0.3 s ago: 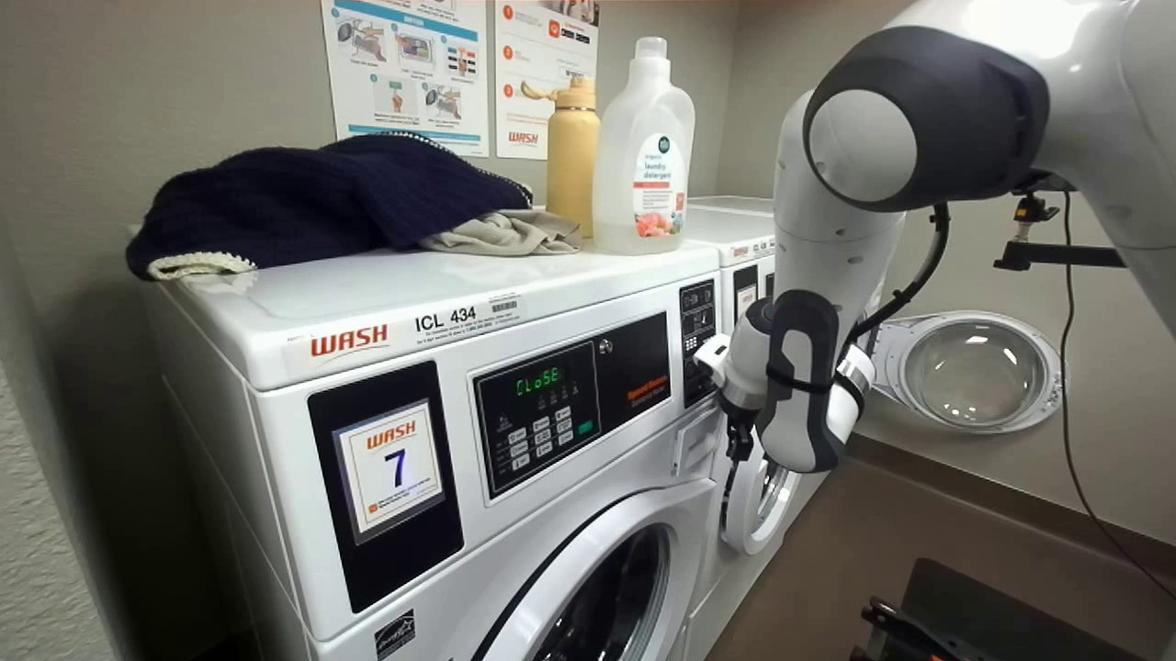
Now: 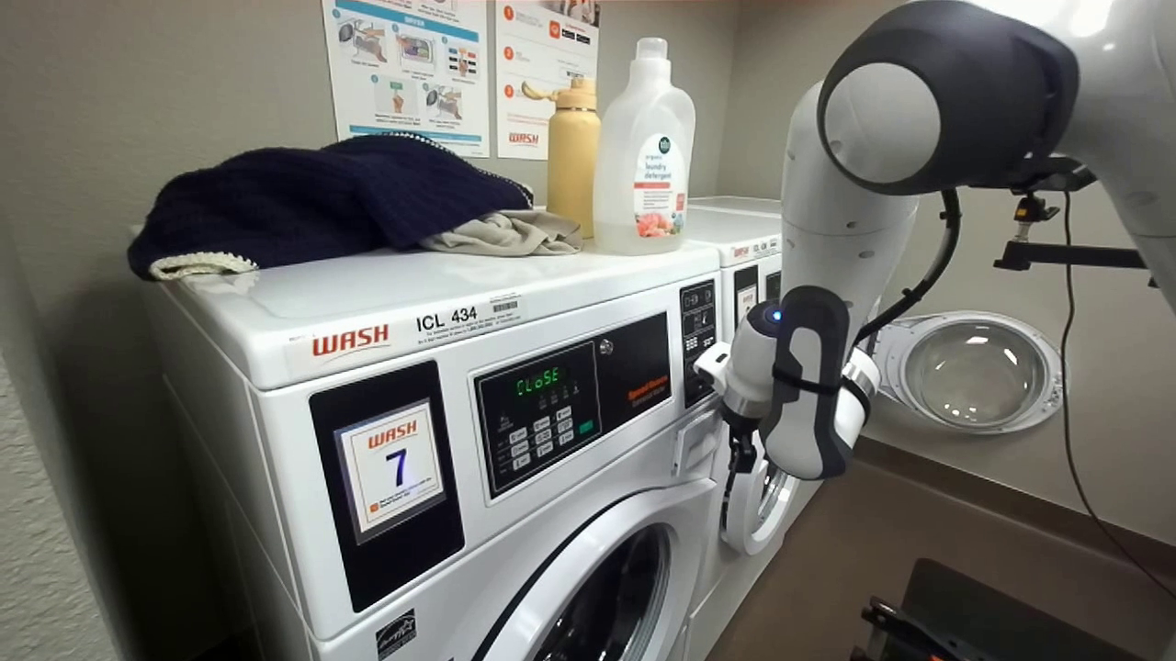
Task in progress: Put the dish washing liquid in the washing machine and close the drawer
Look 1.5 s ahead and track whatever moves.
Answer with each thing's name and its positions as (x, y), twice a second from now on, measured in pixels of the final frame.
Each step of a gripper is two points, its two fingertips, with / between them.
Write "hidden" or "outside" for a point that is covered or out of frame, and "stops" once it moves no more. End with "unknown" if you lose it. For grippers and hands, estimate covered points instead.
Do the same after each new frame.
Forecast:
gripper: (730, 418)/(736, 462) (721, 418)/(728, 461) (721, 375)/(728, 413) (757, 310)/(772, 337)

